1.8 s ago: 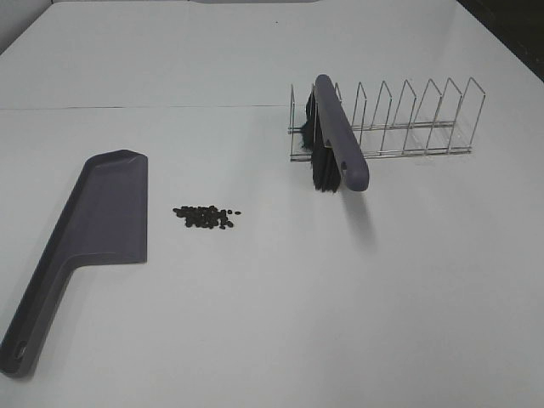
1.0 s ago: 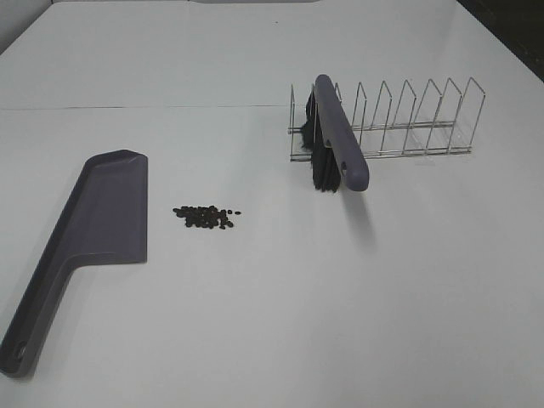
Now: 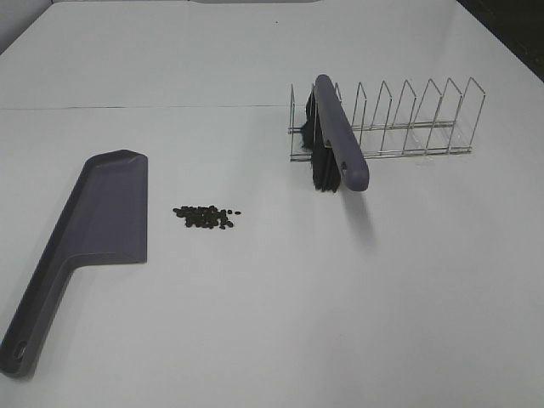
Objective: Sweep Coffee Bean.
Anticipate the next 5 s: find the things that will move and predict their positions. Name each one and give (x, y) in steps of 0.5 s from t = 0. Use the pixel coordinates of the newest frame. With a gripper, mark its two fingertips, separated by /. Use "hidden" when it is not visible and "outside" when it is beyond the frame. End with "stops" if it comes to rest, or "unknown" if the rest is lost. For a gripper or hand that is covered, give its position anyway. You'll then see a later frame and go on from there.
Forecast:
left gripper: outside outside outside outside outside outside outside (0, 279)/(61, 269) (0, 287)/(72, 277) (1, 296)/(80, 283) (5, 298)/(83, 284)

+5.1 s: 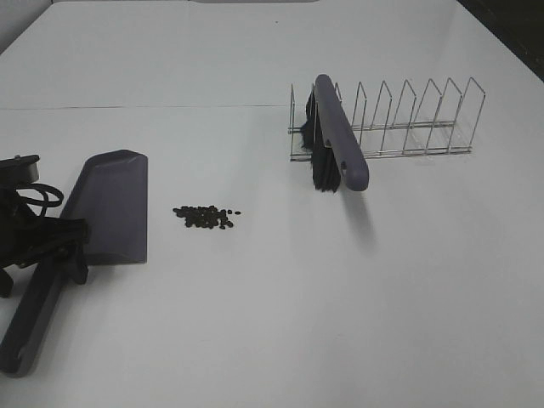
gray dustpan: (87, 240) (87, 240) (87, 240) (87, 240) (89, 239) (86, 239) (82, 238) (75, 221) (71, 219) stops
left gripper: (6, 298)/(83, 284) (4, 296)/(82, 285) (3, 294)/(80, 286) (20, 296)/(91, 291) (37, 287)/(70, 290) (30, 286)/(63, 290) (19, 281)/(50, 288) (6, 259)/(38, 267) (2, 258)/(32, 265) stops

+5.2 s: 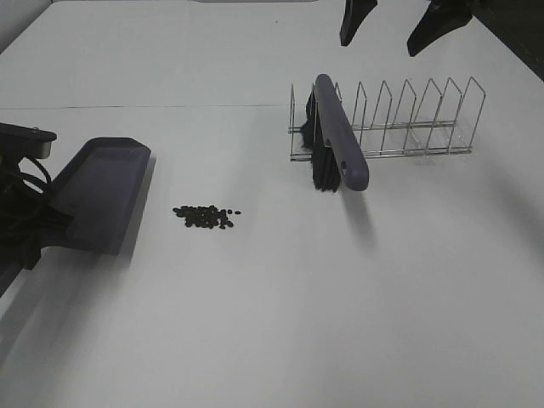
gray dustpan: (71, 224) (71, 227) (71, 227) (72, 228) (72, 228) (73, 229) (74, 230) (84, 226) (94, 220) (101, 216) (106, 222)
gray hand brush with black bristles: (333, 138) (333, 138) (333, 138) (341, 117) (355, 82) (368, 48) (419, 11) (467, 100) (470, 168) (437, 180) (383, 183)
left gripper: (0, 262)/(30, 269) (0, 264)/(29, 271) (0, 264)/(31, 272) (0, 264)/(32, 272) (0, 264)/(32, 272) (1, 264)/(32, 272) (1, 265)/(32, 273) (8, 257)/(37, 266) (18, 248)/(45, 258) (28, 241)/(54, 252) (33, 249)/(60, 260)
right gripper: (343, 45)/(411, 55) (319, 88)/(379, 95) (310, 122)/(364, 127) (318, 114)/(367, 115) (335, 81)/(376, 78) (351, 49)/(385, 41) outside (484, 163)/(520, 155) (462, 172)/(497, 163) (418, 189)/(453, 178) (361, 192)/(392, 181)

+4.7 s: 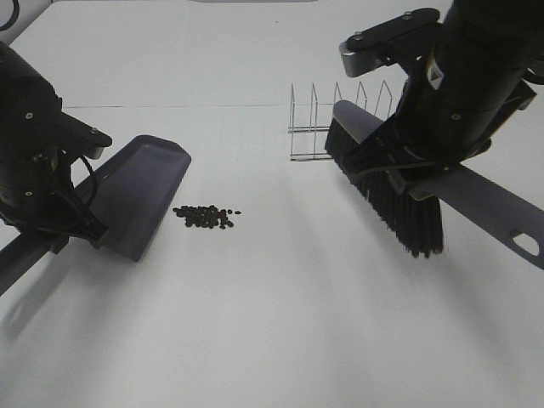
gray dustpan: (103, 218) (108, 225) (110, 231) (111, 237) (113, 243) (115, 246) (115, 247) (116, 249) (115, 243) (122, 238) (129, 232)
gray hand brush with black bristles: (418, 181) (366, 185) (330, 198) (292, 209) (244, 223) (194, 229) (155, 206) (151, 164) (228, 78) (301, 77) (374, 76)
pile of dark coffee beans: (205, 217) (205, 217) (205, 217) (205, 217) (189, 219) (173, 221) hidden hidden (116, 226) (122, 224) (128, 221)
left gripper: (30, 242)/(56, 253) (34, 252)/(61, 263) (34, 259)/(61, 271) (34, 267)/(61, 278) (37, 275)/(63, 286) (38, 280)/(64, 291) (37, 281)/(63, 293) (39, 283)/(65, 296) (39, 282)/(66, 294) (58, 281)/(88, 289) (76, 280)/(110, 283)
right gripper: (400, 190)/(434, 179) (343, 193)/(373, 182) (307, 206)/(336, 195) (273, 215)/(300, 205) (221, 229)/(250, 218) (170, 235)/(202, 224) (139, 210)/(169, 198) (137, 170)/(169, 158) (212, 83)/(243, 71) (279, 82)/(315, 71) (347, 82)/(388, 70)

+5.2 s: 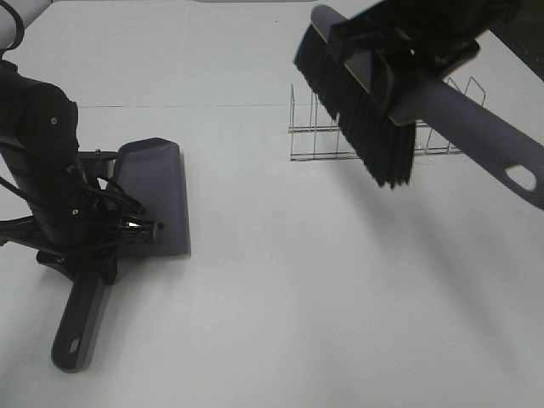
gray dustpan: (130, 232) (130, 234) (134, 212) (133, 208) (133, 207) (133, 208) (133, 208) (132, 209) (130, 211) stops
gray hand brush with black bristles: (410, 104) (444, 197) (443, 189) (442, 186) (408, 180) (402, 162) (395, 147) (388, 136) (388, 137) (390, 141) (396, 148)
pile of dark coffee beans: (128, 221) (130, 222) (136, 201) (135, 196) (135, 196) (135, 196) (135, 196) (135, 197) (133, 199) stops
left gripper: (77, 281)/(110, 284) (75, 281)/(110, 284) (81, 257)/(116, 261) (78, 250)/(113, 255) (77, 249)/(113, 255) (77, 249)/(113, 255) (77, 249)/(113, 255) (77, 250)/(113, 256) (75, 251)/(111, 257) stops
right gripper: (382, 112)/(425, 99) (421, 206)/(461, 192) (420, 200)/(459, 186) (419, 189)/(456, 178) (389, 183)/(419, 174) (384, 164)/(413, 157) (380, 147)/(408, 141) (373, 137)/(401, 131) (373, 138)/(401, 132) (368, 134)/(405, 130) (357, 116)/(416, 117)

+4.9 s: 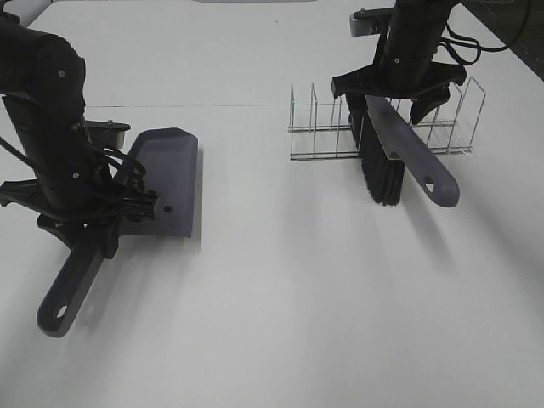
gray dustpan: (130, 212) (126, 218) (126, 194) (139, 197) (154, 192) (159, 204) stops
pile of dark coffee beans: (133, 201) (128, 206) (129, 180) (141, 186) (154, 184) (158, 197) (158, 201) stops
left gripper: (74, 252)/(110, 258) (68, 255)/(105, 262) (71, 234)/(108, 240) (86, 238)/(121, 243) (104, 236)/(138, 240) (111, 246)/(143, 249) (104, 235)/(149, 239) (93, 172)/(147, 178) (84, 101)/(141, 110) outside outside
right gripper: (355, 122)/(414, 124) (366, 75)/(430, 70) (390, 15)/(465, 12) (426, 66)/(507, 61) (452, 81)/(540, 79) (455, 82)/(542, 81) (455, 82)/(542, 81) (455, 82)/(542, 80) (455, 81)/(542, 80) outside (542, 112)/(542, 112)

